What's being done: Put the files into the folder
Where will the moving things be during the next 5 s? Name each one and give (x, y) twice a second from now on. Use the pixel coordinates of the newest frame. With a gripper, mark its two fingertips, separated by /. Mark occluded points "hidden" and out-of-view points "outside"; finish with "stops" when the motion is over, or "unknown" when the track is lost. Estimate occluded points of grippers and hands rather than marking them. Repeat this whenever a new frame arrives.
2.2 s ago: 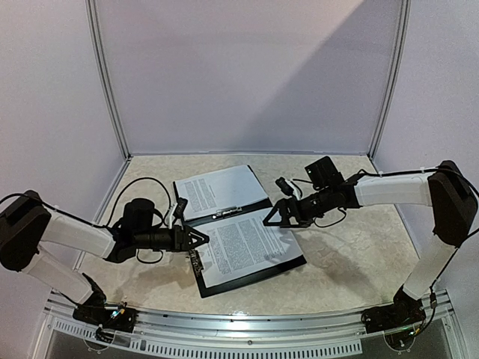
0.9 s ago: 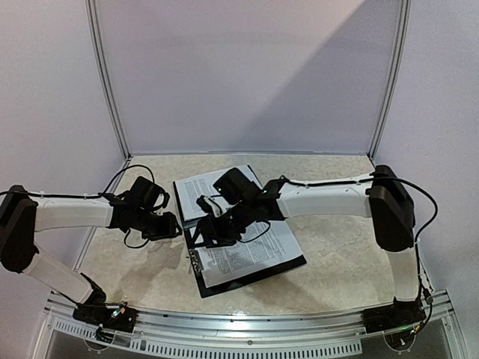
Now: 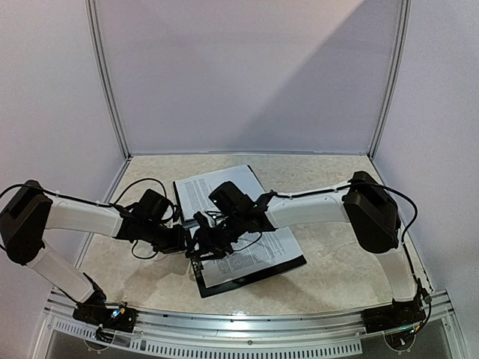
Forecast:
robot's right gripper: (188, 255)/(196, 258) (186, 257)/(194, 260) (187, 259)/(192, 261) (188, 261)/(193, 263) (187, 258)/(194, 262) (188, 257)/(196, 262) (195, 254)/(201, 257) (195, 254)/(200, 258) (194, 254)/(199, 258) (195, 257)/(198, 259) (198, 263)/(200, 264)

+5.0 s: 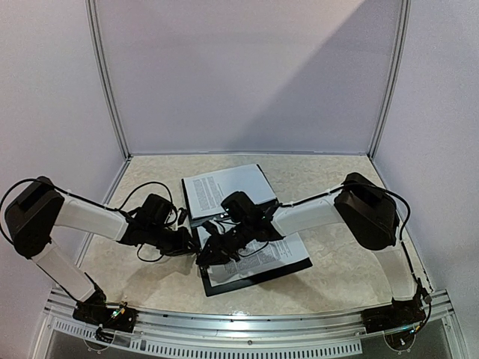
open black clip folder: (241, 228) (245, 230) (249, 231) (250, 231) (250, 231) (250, 231) (251, 232) (251, 233) (250, 243) (251, 248) (252, 248)
white sheet full of printed text: (250, 245) (253, 248) (256, 251) (256, 251) (256, 251) (256, 251) (256, 252) (255, 253) (255, 262) (255, 268) (257, 269)
robot's left gripper: (196, 249)/(198, 249) (198, 249)/(201, 248) (201, 249)/(202, 248) (201, 249)/(202, 248) (201, 249)/(202, 248) (201, 249)/(202, 249) (201, 249)/(202, 249) (201, 249)/(202, 249) (199, 254)/(200, 254) (198, 264)/(203, 262) (179, 247)/(201, 242)
robot's right gripper: (198, 263)/(200, 264) (203, 267)/(204, 267) (199, 263)/(201, 264) (198, 264)/(199, 264) (200, 269)/(202, 270) (202, 269)/(203, 269) (209, 268)/(211, 269) (203, 263)/(210, 268) (197, 246)/(204, 253) (215, 242)/(226, 247) (300, 251)/(322, 253)

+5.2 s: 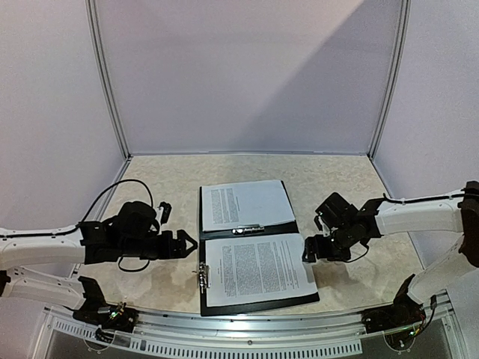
open black clip folder: (252, 248) (252, 247) (252, 241) (252, 238) (253, 237) stops
white sheet full of printed text: (258, 269) (259, 268) (263, 261) (265, 257) (267, 255) stops
robot's left gripper: (175, 248)/(198, 246) (167, 275)/(188, 277) (193, 290)/(220, 306) (228, 293)/(255, 310) (215, 253)/(246, 265) (190, 251)/(205, 249) (208, 258)/(219, 256) (210, 260)/(219, 257) (210, 264)/(218, 262) (216, 267)/(223, 265) (219, 266)/(222, 266)
robot's right gripper: (304, 258)/(328, 257) (284, 254)/(308, 252) (276, 252)/(301, 248) (299, 233)/(326, 230) (280, 231)/(300, 229) (226, 266)/(238, 267) (220, 270)/(228, 272) (219, 274)/(226, 276) (219, 274)/(224, 276) (218, 274)/(223, 276) (221, 279)/(224, 280)

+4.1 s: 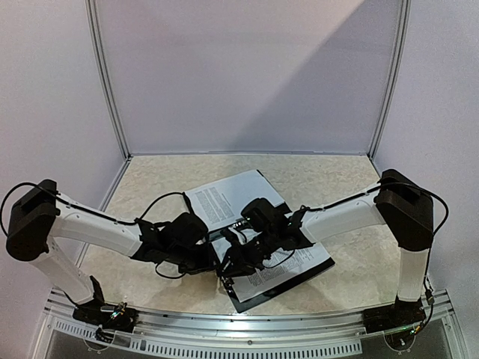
open black clip folder: (253, 236) (254, 236) (256, 235) (261, 236) (265, 238) (268, 239) (269, 240) (270, 240) (271, 240) (274, 242) (277, 244)
white sheet full of printed text: (267, 254) (269, 254) (270, 254) (273, 256) (276, 259) (277, 261) (278, 261) (279, 262) (279, 263) (282, 264) (284, 266)
robot's left gripper: (212, 266)/(220, 264) (217, 267)/(222, 265) (220, 266)/(222, 265) (222, 265)/(224, 265) (223, 265)/(224, 265) (225, 264)/(225, 264) (226, 264)/(226, 264) stops
robot's right gripper: (218, 273)/(223, 275) (218, 275)/(223, 277) (222, 281)/(225, 282) (217, 274)/(223, 276) (219, 272)/(230, 275) (223, 268)/(232, 271) (224, 267)/(230, 270) (224, 270)/(228, 272) (226, 272)/(228, 273) (230, 278)/(231, 278) (232, 282)/(233, 282)

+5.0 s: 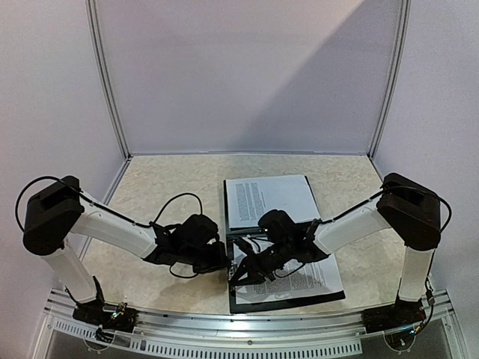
open black clip folder: (278, 244) (281, 247) (285, 251) (286, 255) (286, 257) (277, 254) (259, 247) stops
white sheet full of printed text: (284, 266) (286, 269) (288, 272) (290, 275) (290, 277) (283, 275) (268, 268) stops
robot's left gripper: (229, 264)/(230, 264) (232, 264)/(232, 264) (233, 265)/(233, 265) (231, 267)/(242, 264) (224, 268)/(237, 266) (224, 265)/(235, 262) (201, 264)/(213, 260) (201, 263)/(208, 261) (208, 267)/(212, 266) stops
robot's right gripper: (232, 282)/(233, 282) (234, 282)/(235, 283) (241, 269)/(251, 272) (328, 254)/(351, 258) (330, 260)/(352, 263) (305, 241)/(324, 245) (287, 227)/(309, 228) (266, 233)/(283, 234) (223, 268)/(235, 271) (210, 271)/(217, 274) (207, 278)/(212, 280)

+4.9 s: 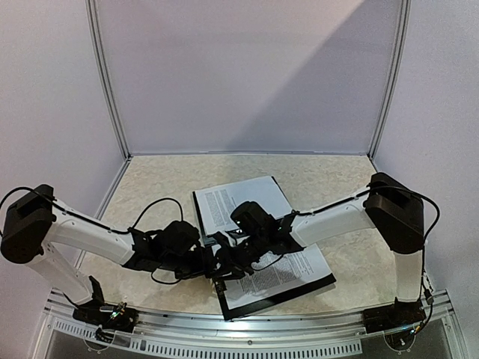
open black clip folder: (257, 245) (257, 245) (257, 245) (258, 243) (258, 240) (260, 236) (261, 232) (261, 230) (257, 231) (255, 231) (253, 228)
white sheet full of printed text: (268, 265) (268, 266) (268, 266) (269, 263) (270, 258) (273, 254) (277, 248) (279, 245) (276, 247) (275, 245) (276, 242)
robot's left gripper: (211, 267)/(212, 267) (211, 267)/(211, 267) (211, 267)/(212, 267) (211, 267)/(212, 267) (213, 266)/(213, 266) (220, 264)/(220, 264) (223, 263)/(223, 263) (227, 262)/(227, 262) (223, 263)/(223, 263) (224, 262)/(224, 262) (228, 260)/(228, 260)
robot's right gripper: (207, 277)/(212, 279) (206, 278)/(211, 280) (206, 279)/(211, 281) (211, 285)/(213, 286) (219, 290)/(220, 291) (226, 289)/(227, 289) (233, 287)/(234, 287) (236, 286)/(237, 286) (229, 287)/(229, 287) (233, 283)/(234, 283) (244, 280)/(245, 280)

